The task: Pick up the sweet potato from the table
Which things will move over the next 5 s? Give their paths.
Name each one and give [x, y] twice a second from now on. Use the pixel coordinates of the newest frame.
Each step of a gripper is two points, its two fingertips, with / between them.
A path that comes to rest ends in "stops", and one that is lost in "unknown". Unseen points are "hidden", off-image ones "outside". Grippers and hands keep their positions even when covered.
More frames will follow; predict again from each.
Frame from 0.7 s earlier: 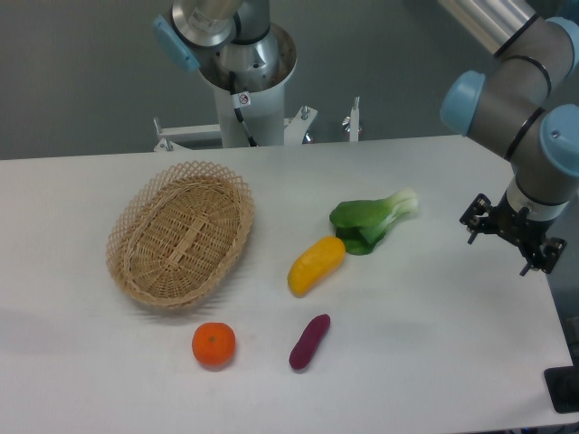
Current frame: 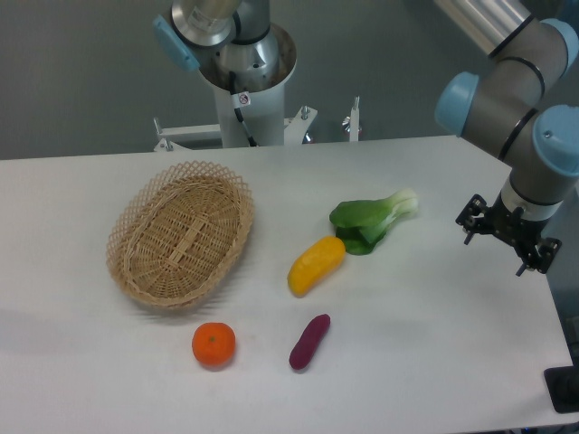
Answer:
gripper: [518, 271]/[470, 242] [524, 272]/[476, 242] [528, 267]/[480, 238] [529, 267]/[481, 238] [482, 274]/[436, 246] [434, 308]/[387, 282] [403, 324]/[356, 300] [369, 345]/[322, 323] [336, 357]/[292, 333] [316, 352]/[293, 338] [317, 347]/[304, 341]

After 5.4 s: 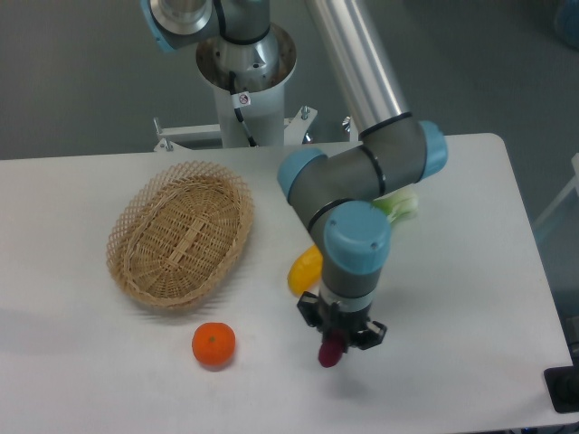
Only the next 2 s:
purple sweet potato: [338, 338] [397, 324] [454, 313] [486, 300] [510, 287]
gripper: [345, 347]/[332, 341] [403, 329]/[390, 324] [457, 325]/[444, 320] [500, 309]/[487, 304] [520, 294]/[507, 288]

